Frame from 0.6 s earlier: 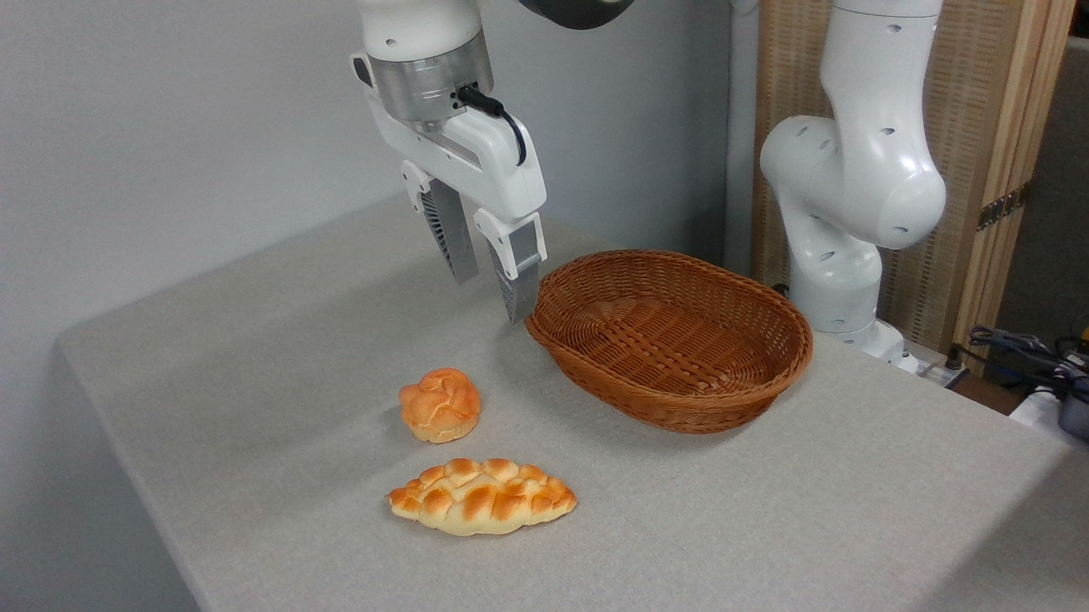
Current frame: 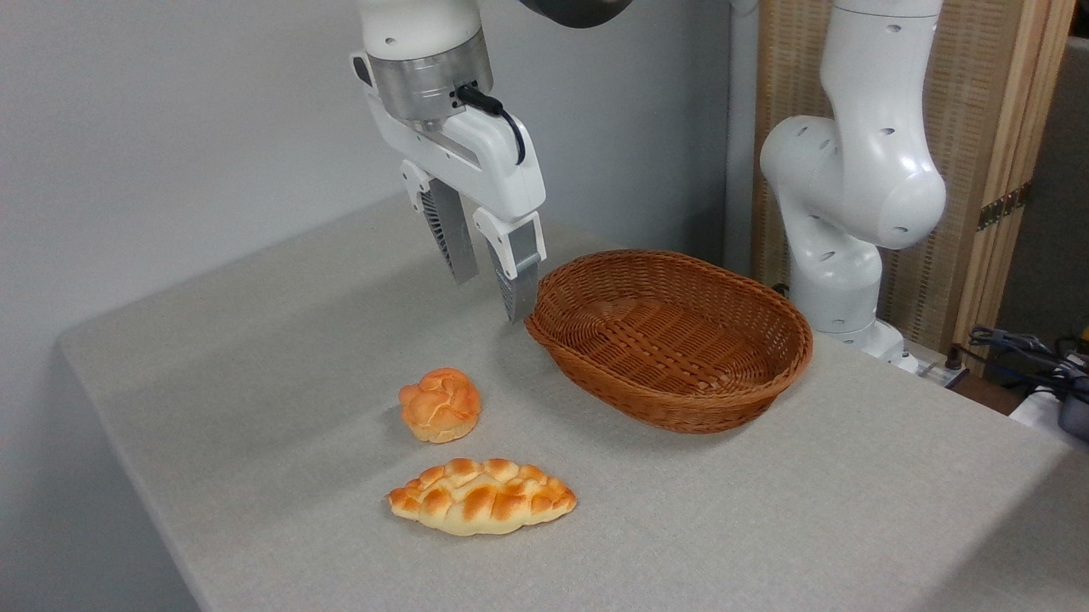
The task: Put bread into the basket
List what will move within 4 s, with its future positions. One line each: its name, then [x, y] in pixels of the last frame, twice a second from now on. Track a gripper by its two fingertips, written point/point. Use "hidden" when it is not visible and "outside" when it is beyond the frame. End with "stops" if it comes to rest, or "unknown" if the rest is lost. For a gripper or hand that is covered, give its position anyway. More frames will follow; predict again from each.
round bread roll: [441, 405] [441, 405] [441, 405] [441, 405] [438, 406] [436, 406] [460, 346] [524, 300] [582, 269]
robot gripper: [465, 282]/[519, 320] [452, 318]/[499, 355] [440, 354]/[479, 391] [427, 389]/[459, 427] [424, 398]/[455, 435] [431, 405]/[449, 427] [457, 348]/[473, 367] [522, 304]/[539, 320] [582, 275]/[599, 287]

